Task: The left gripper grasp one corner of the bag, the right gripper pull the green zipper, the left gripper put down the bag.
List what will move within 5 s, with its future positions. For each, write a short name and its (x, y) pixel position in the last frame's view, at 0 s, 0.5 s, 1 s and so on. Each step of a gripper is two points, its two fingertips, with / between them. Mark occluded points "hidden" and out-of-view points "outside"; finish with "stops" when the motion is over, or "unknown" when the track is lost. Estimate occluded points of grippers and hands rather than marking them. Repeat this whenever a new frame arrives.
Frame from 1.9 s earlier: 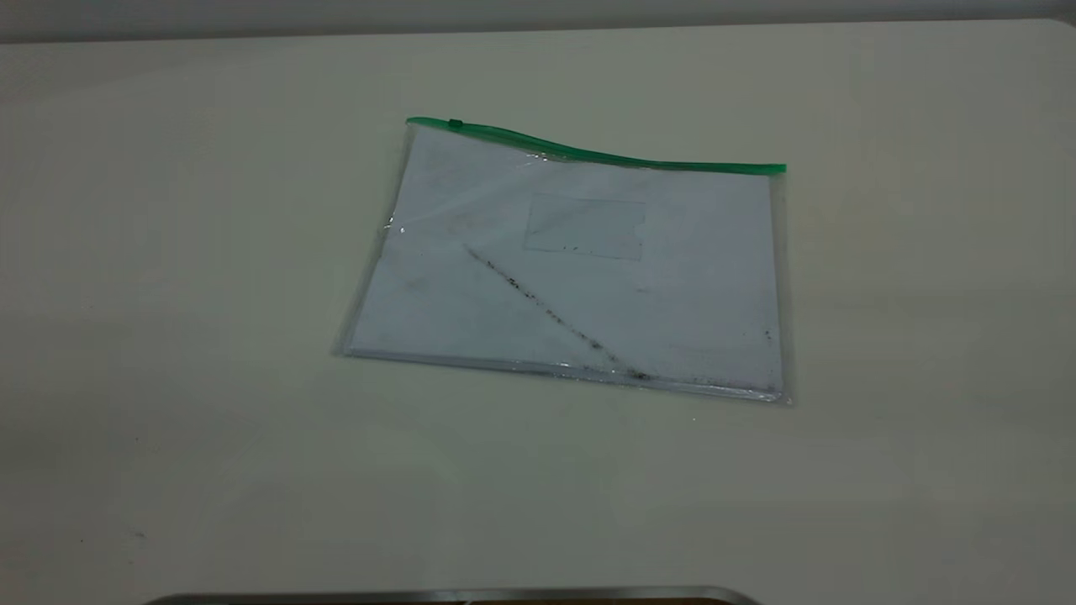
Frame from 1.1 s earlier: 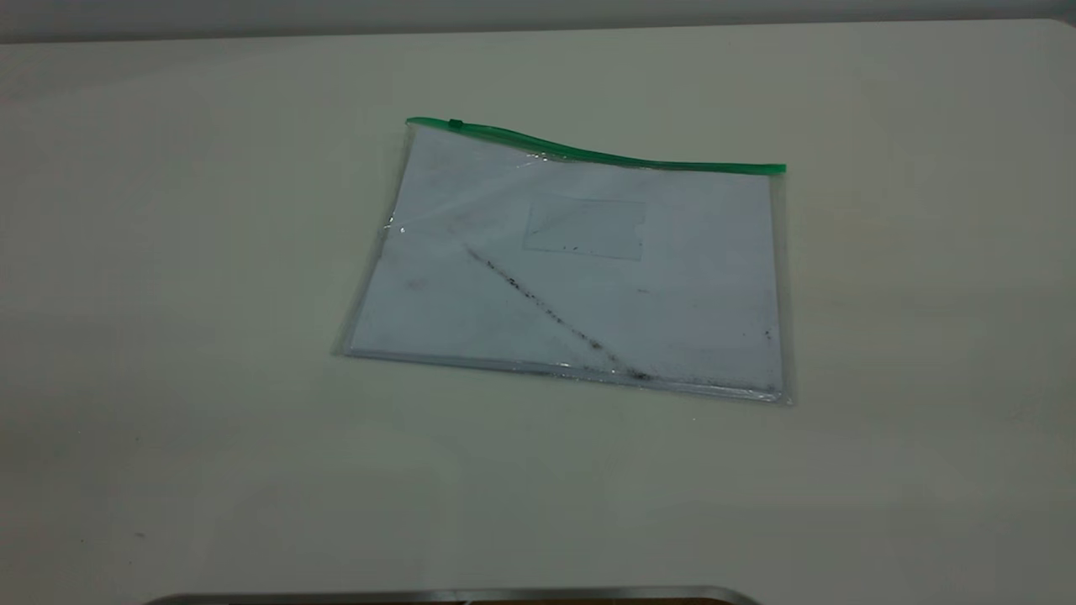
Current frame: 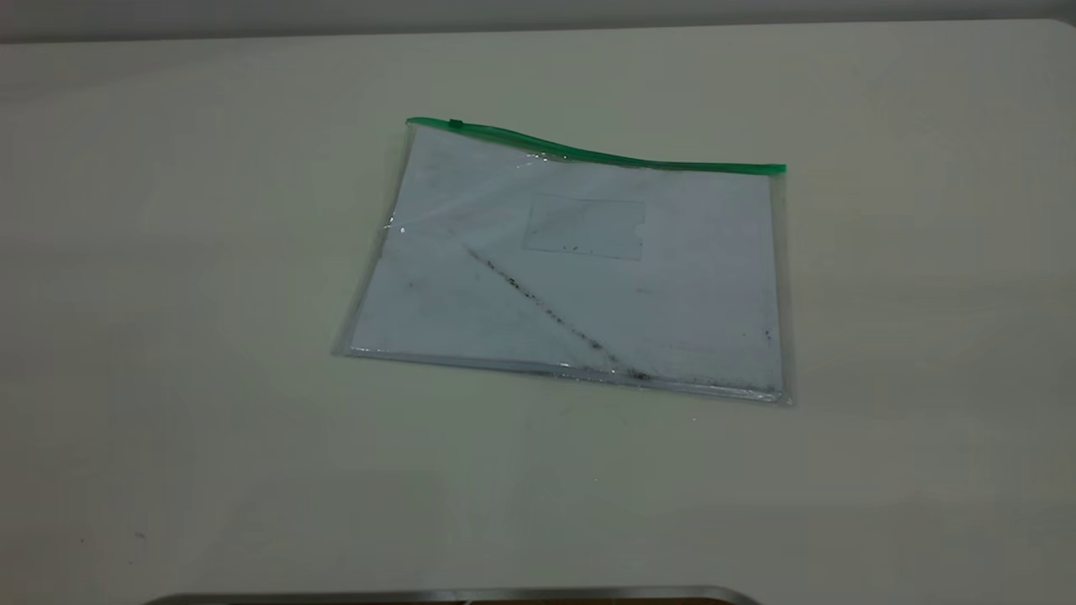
clear document bag with green zipper: (575, 264) (575, 264) (575, 264) (575, 264) (575, 264) (575, 264) (575, 264) (575, 261) (540, 248) (552, 269) (580, 289)
robot's left gripper: outside outside (103, 18)/(171, 2) (257, 88)/(303, 79) (365, 133)/(406, 133) (394, 160)/(432, 158) (421, 172)/(454, 167) (440, 168)/(446, 168) (451, 110)/(451, 112) (501, 97)/(499, 101) (571, 114)/(569, 118)
robot's right gripper: outside outside outside outside outside outside outside outside outside (772, 50)/(828, 23) (637, 68)/(681, 49)

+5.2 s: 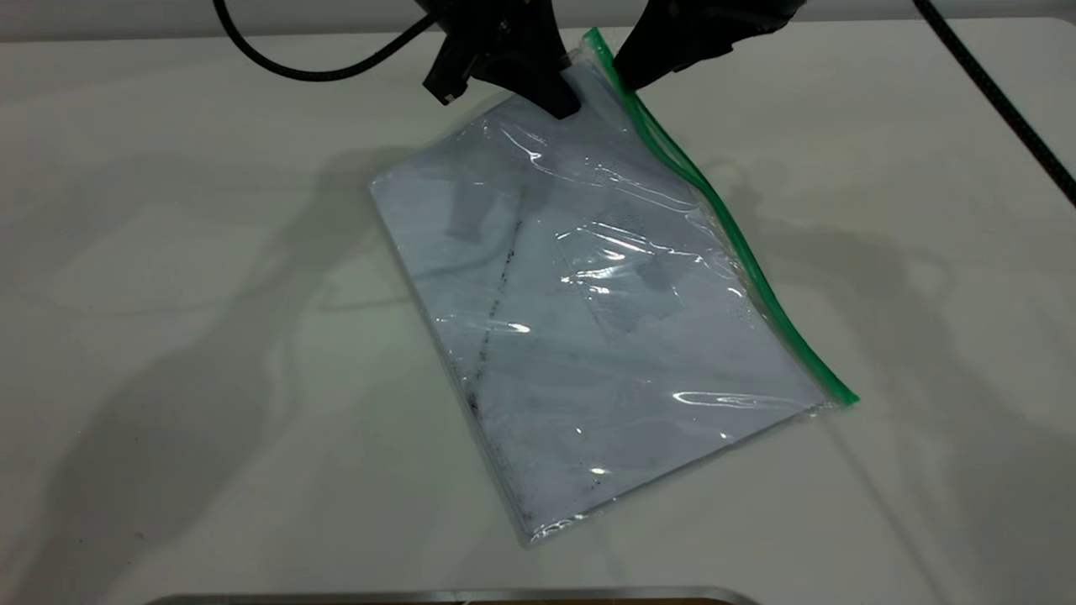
clear document bag with green zipper: (590, 294) (603, 293) (609, 292) (608, 292) (606, 291) (600, 284) (597, 274) (602, 255) (610, 230) (604, 247) (593, 250)
robot's left gripper: (585, 110)/(582, 114) (612, 101)/(609, 105) (612, 101)/(610, 105) (611, 101)/(609, 106) (611, 102)/(609, 107) (608, 92)/(606, 97) (603, 77)/(601, 82) (599, 70)/(597, 74) (541, 40)/(539, 44) (485, 78)/(483, 81) (476, 82)/(474, 87)
robot's right gripper: (623, 78)/(666, 60) (621, 107)/(661, 91) (634, 100)/(647, 95) (636, 103)/(646, 98) (640, 100)/(642, 99) (661, 117)/(663, 116) (671, 118)/(674, 116) (694, 131)/(697, 129) (767, 170)/(770, 168) (873, 247)/(876, 246) (867, 231)/(877, 225)

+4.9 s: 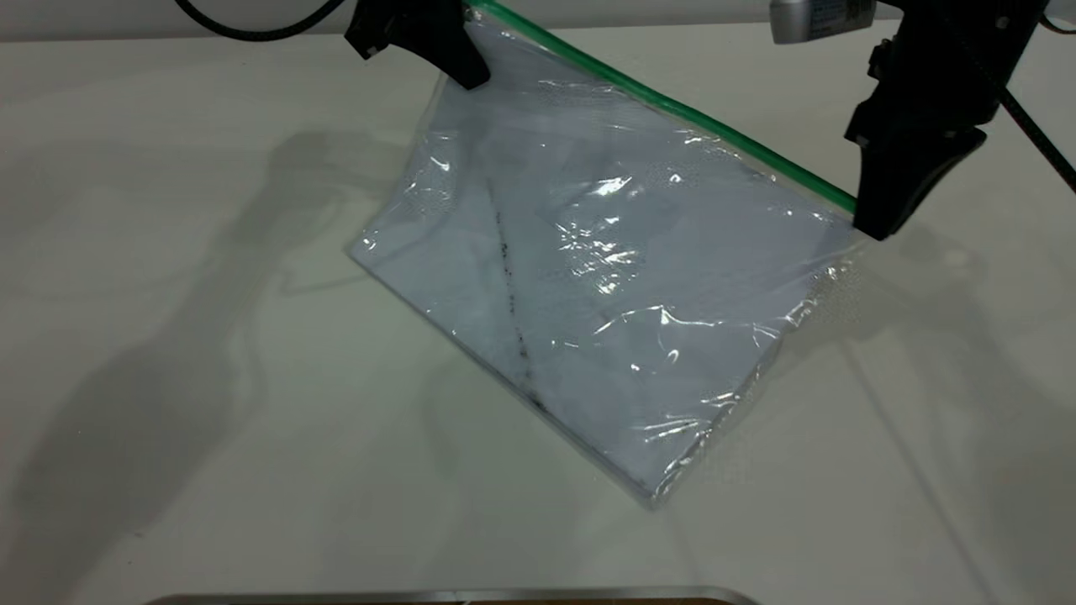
clear document bag with green zipper: (599, 245) (575, 264) (551, 282) stops
robot's left gripper: (485, 79)/(483, 83) (463, 69)/(458, 100) outside outside outside outside outside outside outside outside outside
robot's right gripper: (874, 237)/(879, 235) (838, 208)/(880, 183) outside outside outside outside outside outside stops

